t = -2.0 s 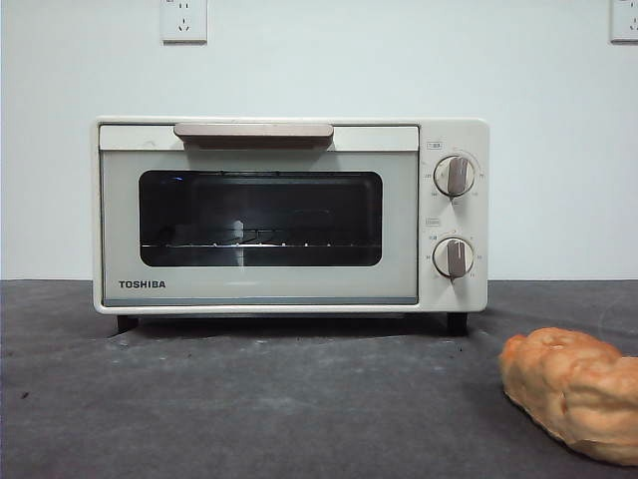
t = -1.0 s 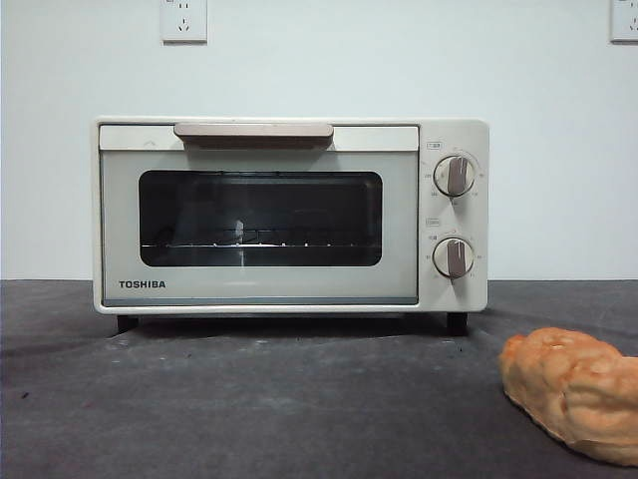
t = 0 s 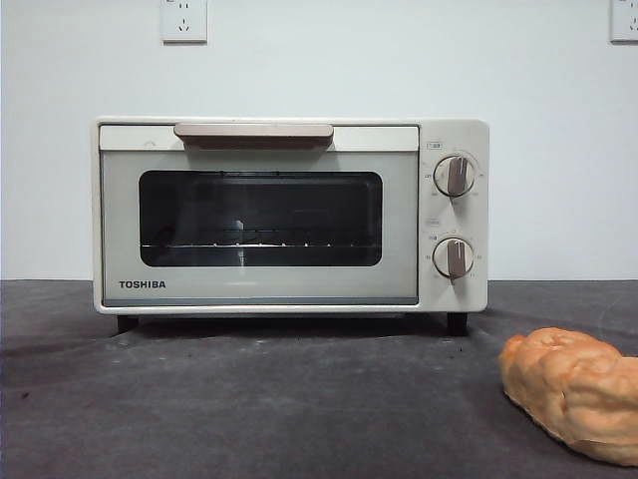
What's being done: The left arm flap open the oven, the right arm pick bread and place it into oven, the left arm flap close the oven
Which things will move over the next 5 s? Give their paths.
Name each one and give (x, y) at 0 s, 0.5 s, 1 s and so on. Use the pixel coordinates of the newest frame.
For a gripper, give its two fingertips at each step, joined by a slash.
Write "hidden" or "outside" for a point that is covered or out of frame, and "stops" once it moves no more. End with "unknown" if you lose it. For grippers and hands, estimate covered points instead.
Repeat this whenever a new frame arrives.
golden bread loaf: (580, 396) (580, 396) (580, 396) (579, 377) (574, 245) (572, 119) (575, 89) (575, 91) (575, 91) (573, 90) (523, 96)
oven door with glass window and handle: (259, 215) (259, 215) (259, 215) (259, 215) (259, 215) (259, 215) (259, 215) (258, 214) (247, 247) (241, 304) (243, 329)
left gripper: outside outside outside outside outside (212, 80)/(220, 73) (226, 106)/(235, 99) (249, 128)/(258, 122) (237, 178)/(249, 172) (204, 181)/(219, 174) outside
right gripper: outside (557, 237)/(636, 271) (520, 342)/(613, 344) (529, 355)/(596, 349) (534, 228)/(587, 220) (534, 104)/(587, 90) (537, 75)/(591, 58) (538, 77)/(591, 59) (538, 77)/(591, 59) (536, 76)/(589, 58) (486, 79)/(536, 68)

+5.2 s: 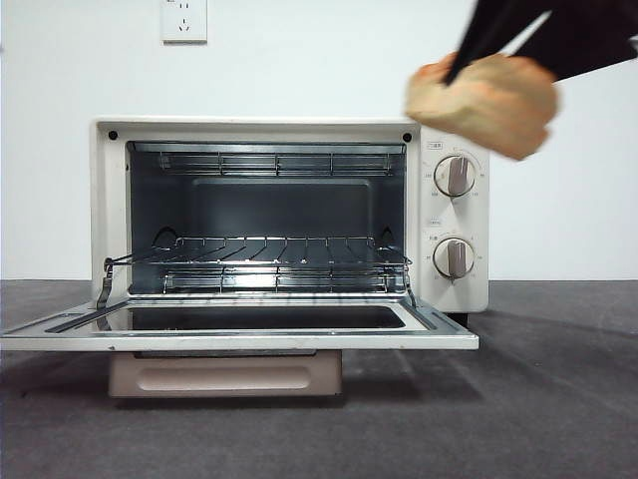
golden bread loaf: (482, 103) (314, 186) (299, 208) (307, 225) stops
left gripper: outside outside outside outside outside outside outside outside outside (3, 124)/(10, 115) (2, 175)/(9, 166)
right gripper: (447, 83)/(493, 76) (302, 155)/(333, 168) (288, 183)/(325, 195) (288, 202)/(339, 214) (280, 200)/(349, 215) (271, 132)/(345, 158) (317, 34)/(385, 66) (399, 0)/(447, 35) (460, 0)/(492, 31) (463, 0)/(495, 21) (469, 0)/(500, 29)

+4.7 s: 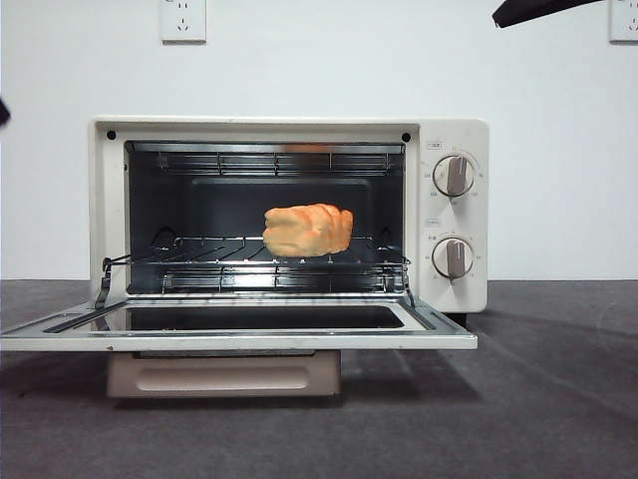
golden bread loaf: (308, 230) (308, 230) (308, 230) (308, 230) (308, 230) (310, 230) (314, 222) (313, 212) (313, 222) stops
oven door with glass window and handle: (243, 329) (243, 329) (243, 329) (243, 329) (243, 329) (246, 327) (249, 299) (253, 226) (260, 215) stops
left gripper: (3, 124)/(10, 115) (2, 207)/(8, 198) outside (23, 349)/(31, 339) (37, 362)/(45, 351) (43, 363)/(52, 351) (64, 335)/(72, 323) (100, 278)/(106, 267) (120, 203)/(124, 194) (82, 102)/(87, 92) outside
right gripper: (464, 0)/(495, 22) (472, 0)/(503, 34) stops

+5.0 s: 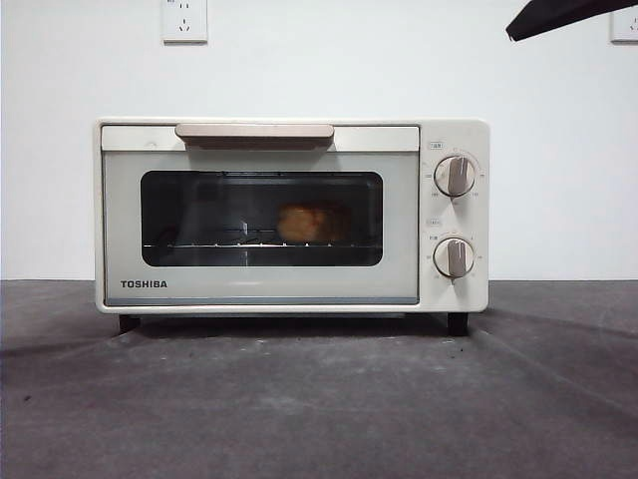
right gripper: (477, 0)/(508, 36) (468, 0)/(500, 22) (453, 0)/(484, 8) stops

